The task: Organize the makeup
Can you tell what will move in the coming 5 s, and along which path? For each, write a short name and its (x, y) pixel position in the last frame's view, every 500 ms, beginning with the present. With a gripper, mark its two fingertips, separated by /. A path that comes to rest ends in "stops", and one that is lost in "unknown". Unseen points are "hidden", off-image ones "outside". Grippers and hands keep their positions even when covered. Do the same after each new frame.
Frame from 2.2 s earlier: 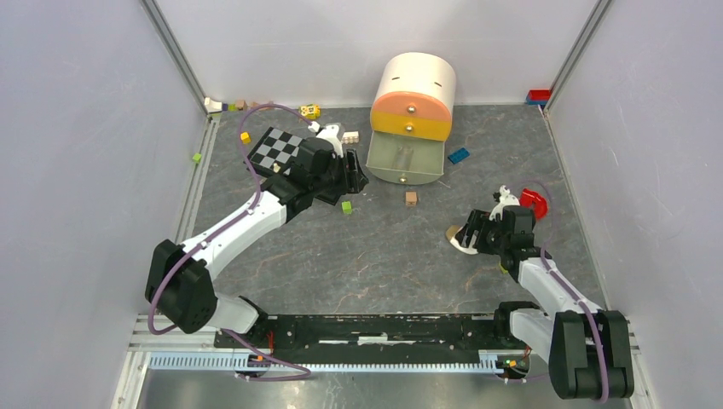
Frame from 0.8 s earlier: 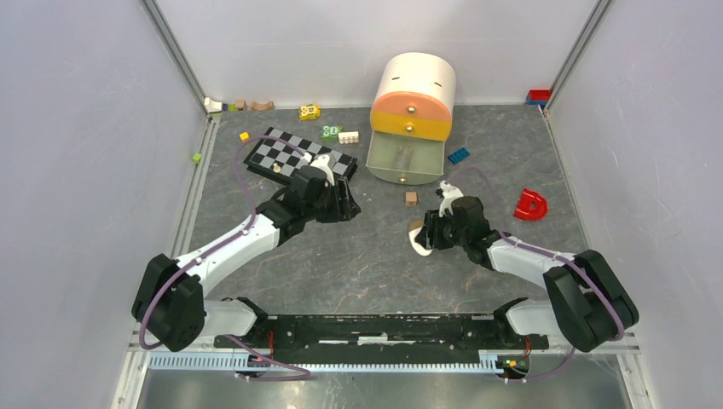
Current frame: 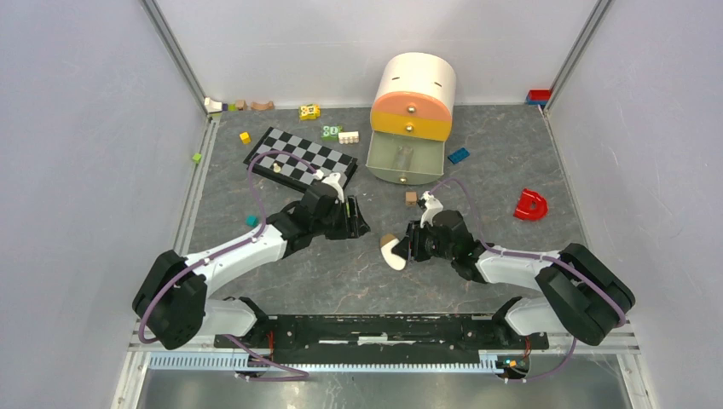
white makeup bottle with brown cap: (392, 252) (389, 254) (392, 235) (394, 215) (393, 210) (395, 211) (398, 192) (402, 166) (409, 153) (411, 157) (411, 161)
robot's left gripper: (352, 230)/(369, 229) (355, 233)/(372, 232) (368, 215)/(382, 215) (375, 205)/(387, 206) (387, 207)/(394, 209) (392, 209)/(397, 210) (386, 193)/(391, 192) (395, 158)/(400, 157) (407, 152)/(412, 151) (413, 162)/(418, 161) (405, 162)/(417, 161)
robot's right gripper: (393, 250)/(399, 248) (392, 254)/(396, 253) (399, 232)/(402, 232) (399, 213)/(400, 213) (399, 207)/(399, 207) (402, 206)/(403, 206) (435, 190)/(451, 189) (445, 204)/(463, 204) (451, 208)/(470, 208) stops

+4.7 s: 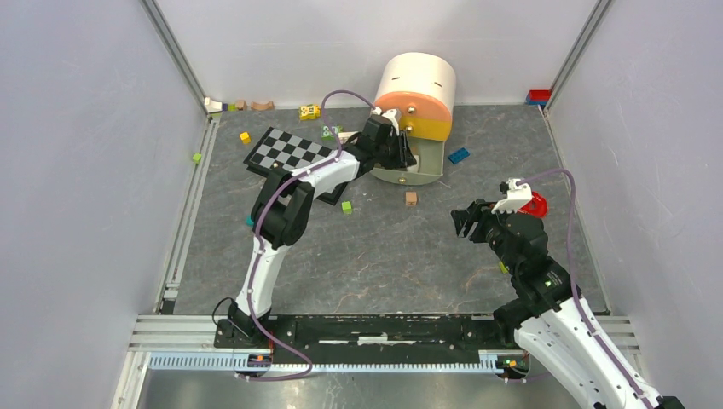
robot's left gripper: (409, 163)/(416, 163) (405, 153)/(418, 153) (357, 148)/(376, 148) (293, 195)/(318, 192) (283, 211)/(313, 208) stops
robot's right gripper: (453, 211)/(473, 210) (453, 211)/(474, 210) (456, 210)/(480, 209) (444, 204)/(465, 204) (418, 208)/(438, 207) (398, 190)/(417, 190) (393, 176)/(411, 178) (395, 179)/(409, 181) (397, 178)/(407, 180) (401, 178)/(407, 178) (403, 169)/(408, 170)

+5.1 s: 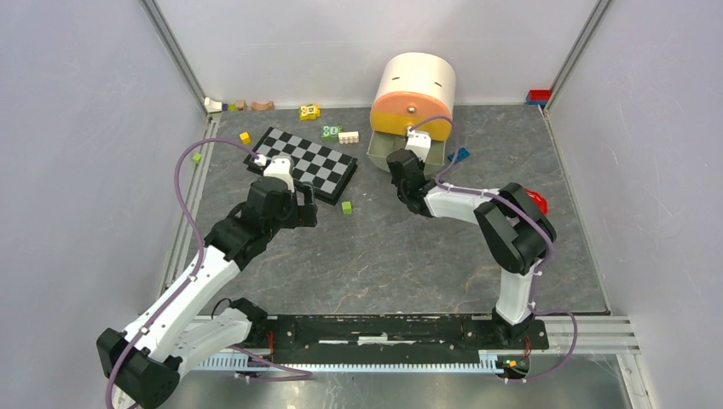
gray-green organizer drawer: (407, 153) (409, 145) (410, 139) stops
robot's left gripper: (283, 206)/(315, 207) (283, 207)/(315, 208) (284, 208)/(316, 208) (284, 208)/(316, 208) (284, 208)/(316, 209) (284, 208)/(316, 209) (283, 208)/(315, 209) (281, 210)/(313, 210) (283, 211)/(315, 208) (289, 193)/(322, 188) (246, 182)/(281, 172)
robot's right gripper: (404, 167)/(409, 167) (408, 156)/(413, 157) (408, 148)/(413, 148) (407, 143)/(414, 144) (408, 138)/(415, 139) (411, 146)/(420, 146) (418, 169)/(434, 168) (432, 213)/(462, 210) (432, 225)/(462, 221) (420, 223)/(449, 218) (424, 201)/(456, 194)

